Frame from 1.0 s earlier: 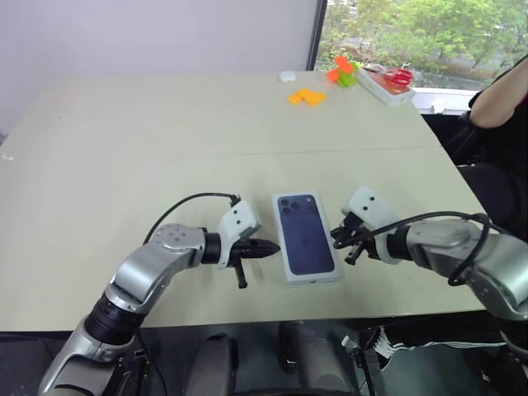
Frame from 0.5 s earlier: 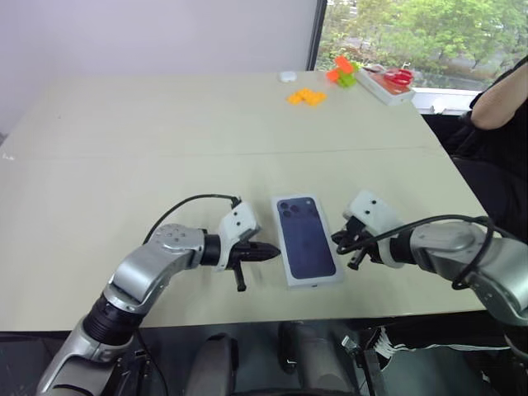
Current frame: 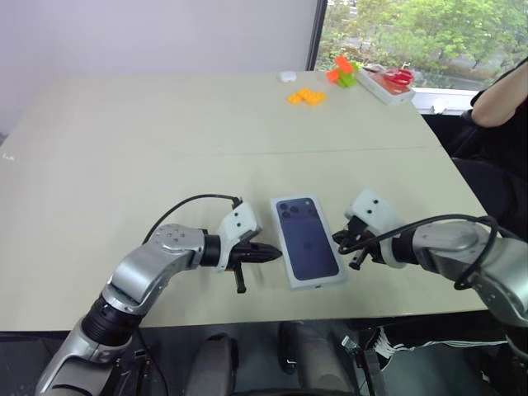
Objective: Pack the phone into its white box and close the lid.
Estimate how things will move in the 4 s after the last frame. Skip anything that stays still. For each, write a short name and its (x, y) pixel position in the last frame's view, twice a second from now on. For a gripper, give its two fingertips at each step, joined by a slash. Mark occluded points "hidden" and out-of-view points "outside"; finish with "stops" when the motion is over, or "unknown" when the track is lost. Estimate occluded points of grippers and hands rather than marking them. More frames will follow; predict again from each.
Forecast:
left gripper: (282, 252)/(281, 254) (282, 252)/(281, 254) (282, 252)/(281, 254) (282, 252)/(281, 253) (285, 241)/(284, 242) (287, 229)/(286, 232) (268, 217)/(267, 219) (177, 197)/(176, 199) (144, 207)/(144, 210)
right gripper: (332, 236)/(333, 238) (333, 238)/(334, 241) (334, 241)/(334, 243) (334, 243)/(335, 245) (330, 257)/(331, 259) (327, 270)/(327, 273) (331, 261)/(332, 263) (358, 189)/(359, 191) (347, 194)/(348, 196)

